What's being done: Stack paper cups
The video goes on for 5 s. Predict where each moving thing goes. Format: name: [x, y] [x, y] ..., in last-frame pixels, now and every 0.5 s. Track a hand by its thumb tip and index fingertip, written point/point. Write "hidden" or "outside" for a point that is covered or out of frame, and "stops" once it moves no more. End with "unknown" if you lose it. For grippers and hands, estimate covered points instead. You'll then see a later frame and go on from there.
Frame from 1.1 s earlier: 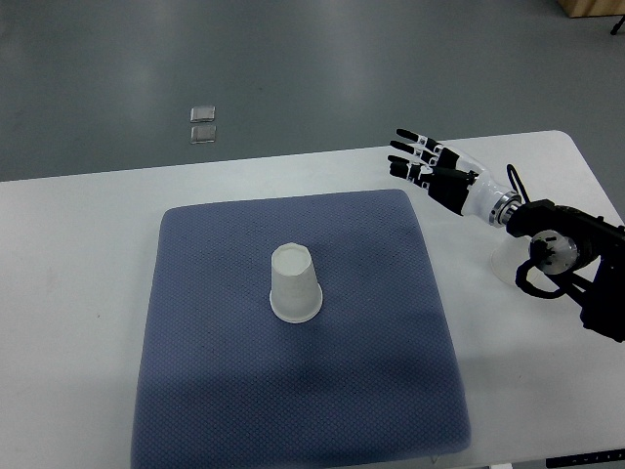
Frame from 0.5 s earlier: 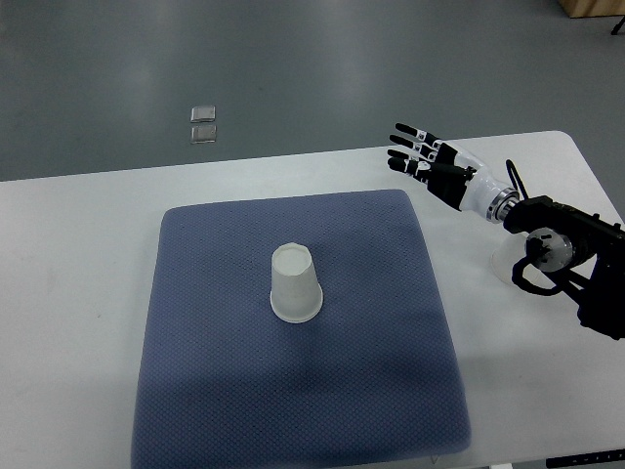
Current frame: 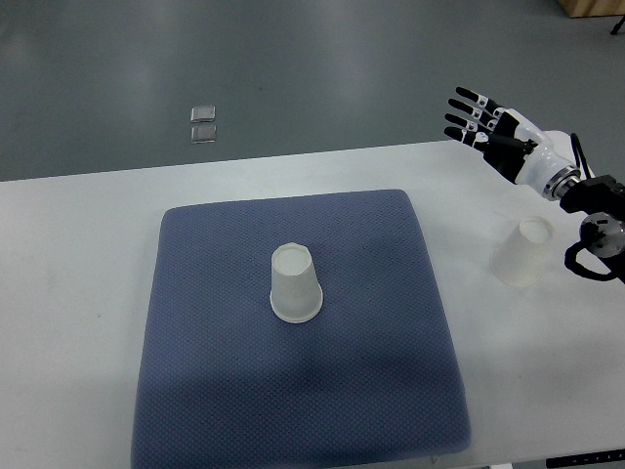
white paper cup: [522, 251] [522, 251] [522, 251] [522, 251] [522, 251] [523, 251] [525, 251] [525, 244] [504, 223] [427, 202] [324, 202]
black and white robot hand: [446, 131]/[456, 90] [489, 167]/[477, 112] [525, 204]/[493, 139] [536, 248]/[495, 188] [535, 266]/[496, 208] [530, 273]/[494, 218] [531, 269]/[500, 223] [531, 260]/[505, 226] [512, 238]/[483, 208] [441, 217]/[402, 189] [343, 217]/[296, 193]

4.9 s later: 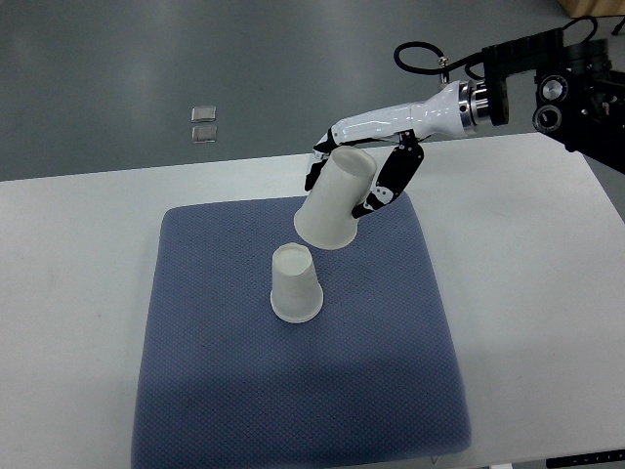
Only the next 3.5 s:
white paper cup: [335, 198] [297, 219] [291, 242] [292, 258] [294, 270] [296, 278] stops
black and white robot hand: [353, 213]/[306, 189] [317, 234]/[270, 212] [309, 255]/[263, 236] [310, 258]/[261, 232] [313, 240]/[257, 193] [336, 195]/[294, 136] [379, 138]/[374, 92] [399, 128]/[406, 100]

